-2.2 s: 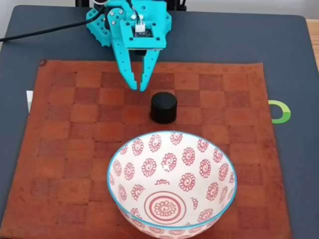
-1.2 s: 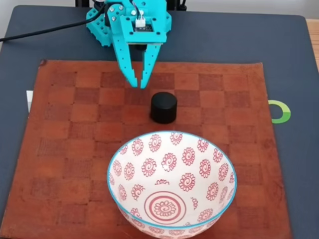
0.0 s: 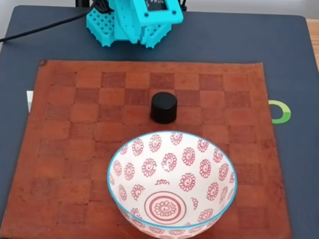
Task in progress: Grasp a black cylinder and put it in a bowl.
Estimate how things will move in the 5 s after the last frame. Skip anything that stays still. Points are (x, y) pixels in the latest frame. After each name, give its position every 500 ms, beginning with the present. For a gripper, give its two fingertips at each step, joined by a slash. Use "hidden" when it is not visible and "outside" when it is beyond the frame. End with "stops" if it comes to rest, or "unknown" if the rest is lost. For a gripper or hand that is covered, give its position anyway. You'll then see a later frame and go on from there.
black cylinder: (163, 108) (163, 108) (163, 108) (163, 108) (163, 108) (163, 108) (163, 108) (163, 107) (163, 106) (161, 102) (154, 84)
turquoise gripper: (135, 43)/(143, 44) (142, 70)/(164, 65) (149, 98)/(186, 87) (146, 107)/(186, 95) (141, 111)/(181, 100) (138, 114)/(178, 103) (141, 115)/(178, 104) (147, 117)/(178, 106) (149, 115)/(176, 106) (147, 111)/(175, 103) (139, 93)/(167, 85)

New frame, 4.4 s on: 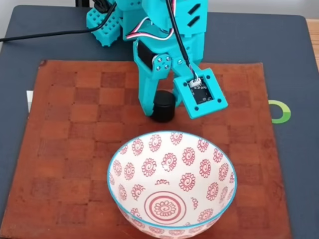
black cylinder: (162, 106) (155, 88) (146, 69) (141, 83) (152, 128) (166, 175) (174, 204) stops
turquoise gripper: (149, 115)/(176, 106) (141, 97)/(169, 89) (130, 78)/(159, 70) (125, 93)/(155, 85) (136, 135)/(167, 125) (147, 160)/(183, 147) (154, 158)/(181, 149) (151, 114)/(160, 114) (145, 84)/(153, 84) (143, 81)/(151, 82) (143, 85)/(151, 86)

